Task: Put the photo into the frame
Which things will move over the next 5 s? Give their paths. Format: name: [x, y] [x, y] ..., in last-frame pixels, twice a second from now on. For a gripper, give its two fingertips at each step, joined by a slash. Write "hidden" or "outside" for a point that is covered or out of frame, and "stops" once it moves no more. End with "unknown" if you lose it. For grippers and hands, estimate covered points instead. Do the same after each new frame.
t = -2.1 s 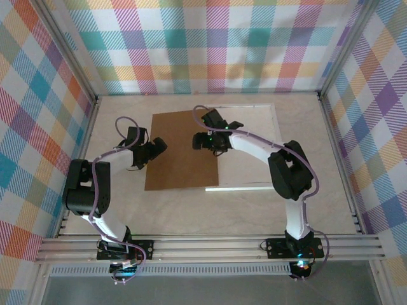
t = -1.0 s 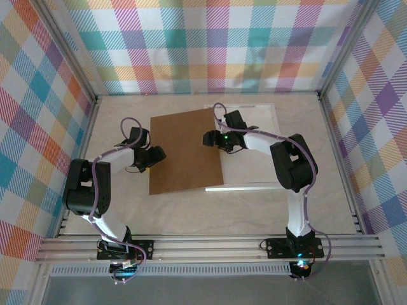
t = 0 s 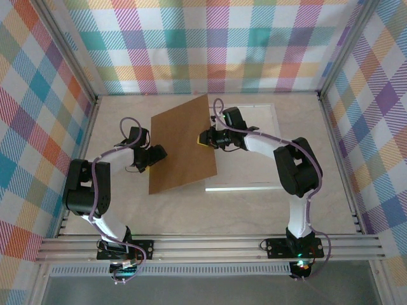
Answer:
brown backing board: [181, 144] [190, 135] [227, 119] [242, 129] [246, 135] [245, 139] [242, 140] [229, 143] [223, 146] stops
white picture frame: [244, 146] [244, 146] [244, 146] [244, 146] [244, 146] [244, 146] [242, 146] [229, 149] [223, 151] stops
robot's left gripper: [150, 166]/[164, 157] [140, 158]/[158, 146] [147, 153]/[164, 141] [165, 154]/[183, 145] [169, 156]/[187, 147] [170, 156]/[187, 146] [170, 156]/[187, 146] [170, 157]/[187, 147] [175, 159]/[191, 149] [183, 158]/[199, 148] [184, 158]/[200, 148]
robot's right gripper: [197, 142]/[199, 143] [206, 132]/[207, 132] [252, 119]/[252, 119] [268, 128]/[268, 128] [267, 133]/[267, 134] [265, 138]/[265, 138] [263, 141]/[263, 141] [248, 144]/[248, 144] [245, 143]/[246, 144] [243, 147]/[244, 149] [241, 149]/[247, 153]

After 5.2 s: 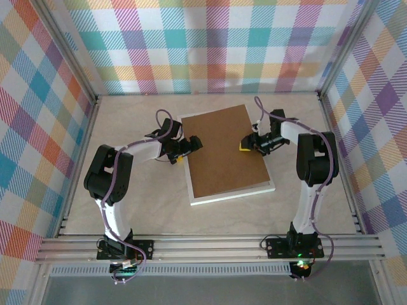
brown backing board: [223, 149] [223, 149] [224, 150] [225, 151] [224, 152] [221, 153] [221, 153] [221, 153] [221, 153] [216, 154] [212, 154]
white picture frame: [222, 152] [222, 152] [223, 152] [225, 152] [224, 153] [221, 154] [221, 154] [221, 154] [221, 154] [216, 155] [212, 156]
robot's left gripper: [184, 158]/[200, 148] [179, 155]/[196, 145] [172, 154]/[189, 144] [171, 156]/[187, 146] [172, 160]/[188, 150] [182, 164]/[197, 153] [183, 162]/[198, 152] [168, 157]/[183, 145] [145, 158]/[159, 144] [148, 160]/[161, 146] [159, 153]/[175, 143]
robot's right gripper: [240, 149]/[248, 153] [241, 149]/[252, 152] [244, 148]/[258, 151] [246, 148]/[262, 150] [246, 148]/[261, 150] [241, 149]/[255, 152] [246, 145]/[262, 147] [248, 146]/[264, 148] [255, 164]/[270, 167] [245, 167]/[258, 169] [241, 149]/[261, 152]

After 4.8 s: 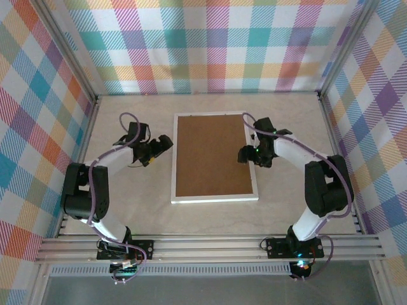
robot's left gripper: [155, 158]/[170, 146] [162, 149]/[177, 143] [169, 148]/[180, 144] [174, 146]/[179, 144] stops
robot's right gripper: [242, 161]/[257, 164] [247, 127]/[260, 130] [247, 119]/[255, 122] [246, 124]/[252, 126] [246, 124]/[251, 126] [247, 124]/[253, 126] [247, 125]/[252, 127] [245, 126]/[251, 128] [242, 128]/[249, 129] [242, 126]/[250, 128] [252, 129]/[261, 132]

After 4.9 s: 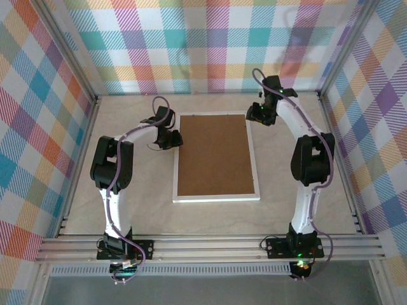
robot's right gripper: [249, 119]/[258, 122] [252, 147]/[261, 149] [251, 152]/[260, 155] [251, 151]/[261, 153] [249, 152]/[258, 154] [244, 152]/[253, 155] [245, 151]/[255, 154] [253, 154]/[265, 156] [256, 179]/[268, 181] [255, 178]/[267, 181] [254, 177]/[265, 179]

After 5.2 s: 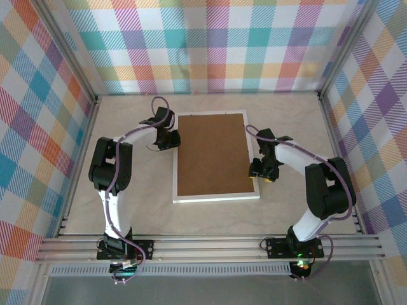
robot's left gripper: [176, 145]/[178, 145] [175, 145]/[177, 144] [174, 144]/[176, 143] [174, 144]/[176, 144] [175, 146]/[178, 145] [175, 146]/[178, 145] [175, 146]/[177, 145] [173, 146]/[175, 145] [161, 147]/[175, 141] [148, 132]/[166, 123] [145, 136]/[163, 127]
robot's right gripper: [252, 177]/[264, 180] [248, 180]/[259, 183] [243, 181]/[255, 183] [243, 177]/[256, 179] [251, 177]/[264, 179] [253, 180]/[266, 183] [251, 181]/[264, 183] [247, 182]/[259, 185] [247, 165]/[260, 168] [240, 136]/[251, 139] [241, 134]/[243, 135]

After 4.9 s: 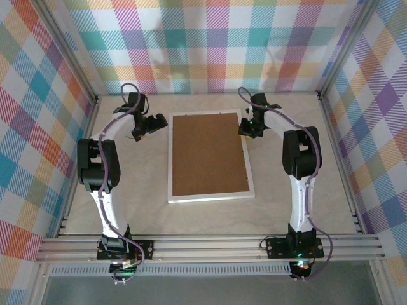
brown backing board: [208, 153] [202, 158] [199, 161] stops
white picture frame: [208, 154] [202, 159] [199, 162] stops
robot's left gripper: [145, 136]/[163, 126] [143, 136]/[160, 129] [142, 141]/[158, 135] [142, 143]/[158, 137] [144, 145]/[160, 139] [146, 146]/[162, 140] [148, 143]/[164, 140] [149, 143]/[165, 140] [145, 135]/[163, 131] [136, 160]/[154, 152] [142, 165]/[159, 156]
robot's right gripper: [241, 134]/[245, 135] [236, 139]/[238, 139] [232, 141]/[234, 141] stops

